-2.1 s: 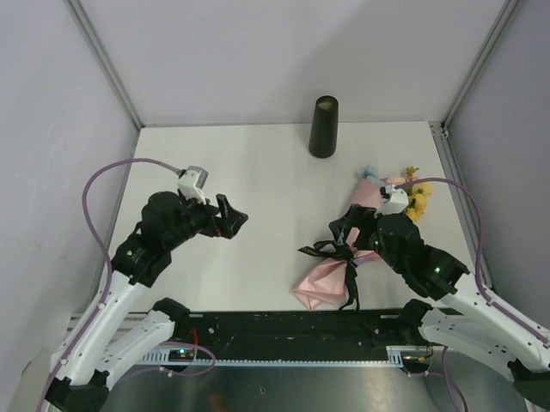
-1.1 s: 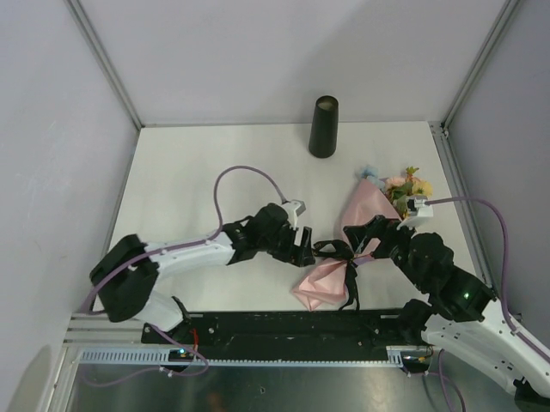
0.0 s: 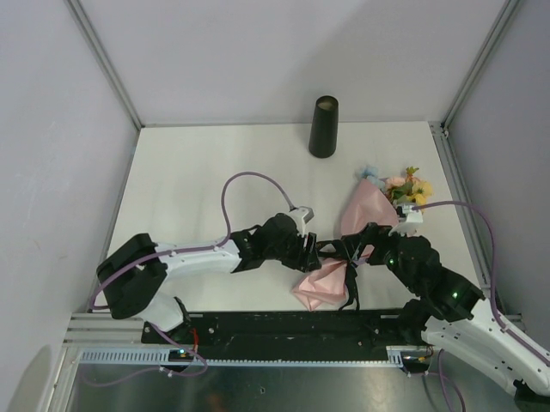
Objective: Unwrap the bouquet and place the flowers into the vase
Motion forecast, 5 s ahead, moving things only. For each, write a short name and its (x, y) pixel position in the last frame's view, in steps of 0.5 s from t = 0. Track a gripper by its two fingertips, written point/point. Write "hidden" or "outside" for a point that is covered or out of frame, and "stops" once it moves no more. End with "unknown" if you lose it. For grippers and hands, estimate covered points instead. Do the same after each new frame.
pink-wrapped flower bouquet: (364, 232) (363, 231) (359, 228) (336, 228) (330, 231) (330, 231) (329, 231) (329, 228) stops
black ribbon: (339, 264) (337, 264) (333, 262) (305, 260) (299, 261) (299, 261) (298, 261) (299, 255) (303, 247) (305, 252) (305, 257)
robot's left gripper: (306, 260)/(321, 266) (309, 272)/(318, 276) (307, 262)/(307, 262) (271, 259)/(271, 259) (271, 261)/(271, 261) (271, 261)/(271, 261) (268, 262)/(268, 262) (267, 263)/(267, 263) (270, 257)/(270, 257) (268, 256)/(281, 254) (261, 265)/(277, 263)
robot's right gripper: (343, 237)/(367, 237) (342, 238)/(366, 238) (335, 242)/(356, 242) (313, 248)/(328, 244) (290, 229)/(301, 225) (281, 236)/(292, 229) (289, 237)/(292, 235) (291, 221)/(291, 221) (293, 207)/(293, 207) (291, 214)/(298, 211) (279, 237)/(284, 232)

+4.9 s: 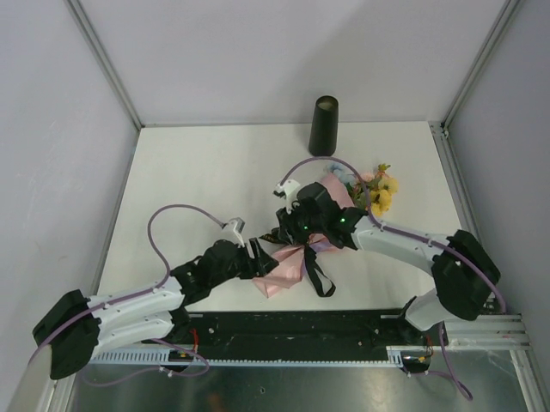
robot's left gripper: (262, 263)/(277, 262) (263, 271)/(271, 270) (264, 271)/(269, 270) (257, 271)/(270, 268) (232, 258)/(254, 251) (221, 256)/(244, 249) stops
robot's right gripper: (280, 235)/(285, 230) (278, 242)/(285, 236) (275, 241)/(283, 234) (266, 241)/(276, 233) (261, 239)/(270, 233) (251, 238)/(260, 232) (270, 218)/(280, 214) (268, 226)/(283, 217) (262, 236)/(275, 227) (262, 241)/(274, 233) (261, 241)/(270, 234)

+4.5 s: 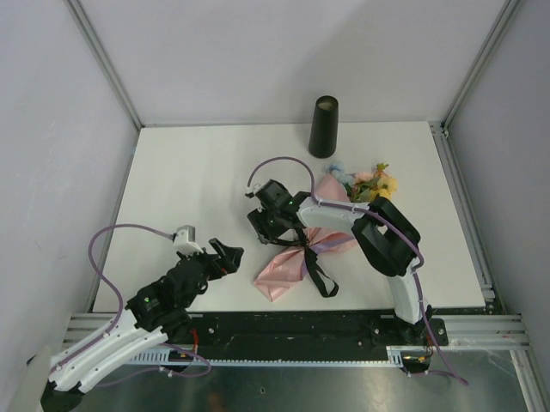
robot's left gripper: (218, 255)/(241, 249) (219, 254)/(241, 248) (220, 253)/(242, 246) (220, 251)/(241, 244) (219, 250)/(240, 244) (218, 250)/(239, 244) (226, 258)/(249, 253) (240, 275)/(260, 270) (253, 275)/(264, 273) (253, 275)/(264, 273) (248, 269)/(267, 266)
robot's right gripper: (262, 242)/(274, 233) (261, 241)/(269, 235) (263, 239)/(263, 239) (262, 252)/(273, 243) (265, 252)/(274, 243) (273, 237)/(273, 237) (281, 227)/(281, 227) (285, 242)/(289, 238) (288, 246)/(295, 238) (294, 242)/(298, 237) (289, 223)/(289, 223)

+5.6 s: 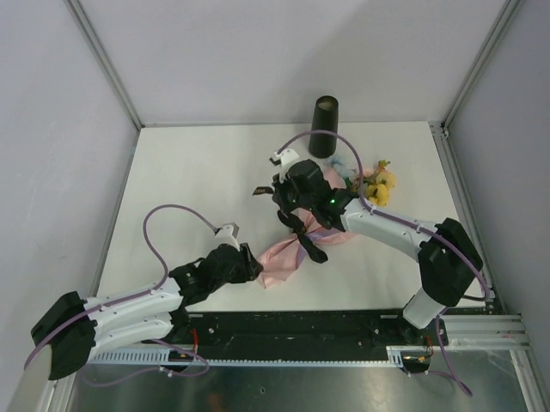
black ribbon: (293, 223) (290, 197) (293, 177) (290, 171) (287, 190) (285, 208) (283, 223) stops
robot's left gripper: (250, 267)/(262, 266) (251, 267)/(261, 265) (251, 266)/(262, 264) (251, 266)/(262, 264) (245, 263)/(265, 259) (238, 255)/(263, 252) (245, 258)/(266, 257) (253, 265)/(263, 265) (258, 265)/(258, 265) (252, 258)/(252, 258) (235, 260)/(255, 255)
robot's right gripper: (274, 197)/(274, 197) (277, 150)/(277, 150) (282, 120)/(282, 120) (278, 111)/(278, 111) (269, 144)/(271, 143) (287, 200)/(300, 196) (299, 240)/(306, 235) (303, 245)/(310, 241) (310, 240)/(310, 240) (320, 240)/(320, 240) (302, 225)/(302, 225)

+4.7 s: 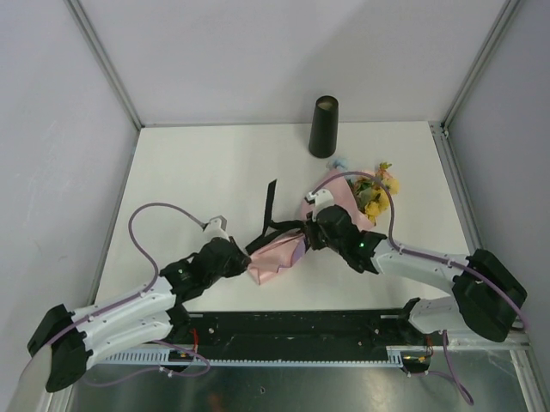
black ribbon: (278, 223) (280, 221) (283, 222) (289, 225) (289, 224) (288, 222) (287, 220) (286, 219) (284, 220) stops
robot's left gripper: (247, 259)/(249, 258) (229, 238)/(253, 231) (236, 234)/(261, 229) (251, 237)/(272, 234) (256, 255)/(274, 254) (257, 265)/(273, 265) (264, 266)/(264, 266) stops
robot's right gripper: (308, 231)/(308, 231) (305, 227)/(305, 227) (302, 231)/(302, 231) (316, 225)/(319, 223) (308, 221)/(316, 218) (306, 224)/(311, 223) (301, 209)/(301, 209) (292, 180)/(292, 180) (289, 151)/(289, 151) (287, 185)/(296, 182) (307, 222)/(312, 220)

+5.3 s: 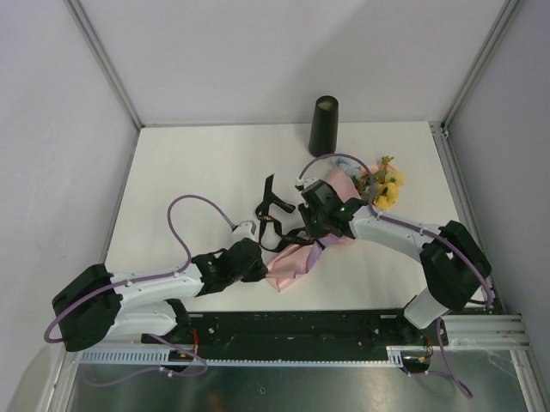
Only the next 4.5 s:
robot's right gripper: (308, 232)/(313, 230) (314, 232)/(315, 232) (307, 221)/(307, 221) (310, 205)/(310, 205) (303, 186)/(303, 186) (304, 181)/(304, 181) (312, 176)/(312, 176) (305, 224)/(313, 220) (308, 234)/(312, 233) (309, 225)/(309, 225)

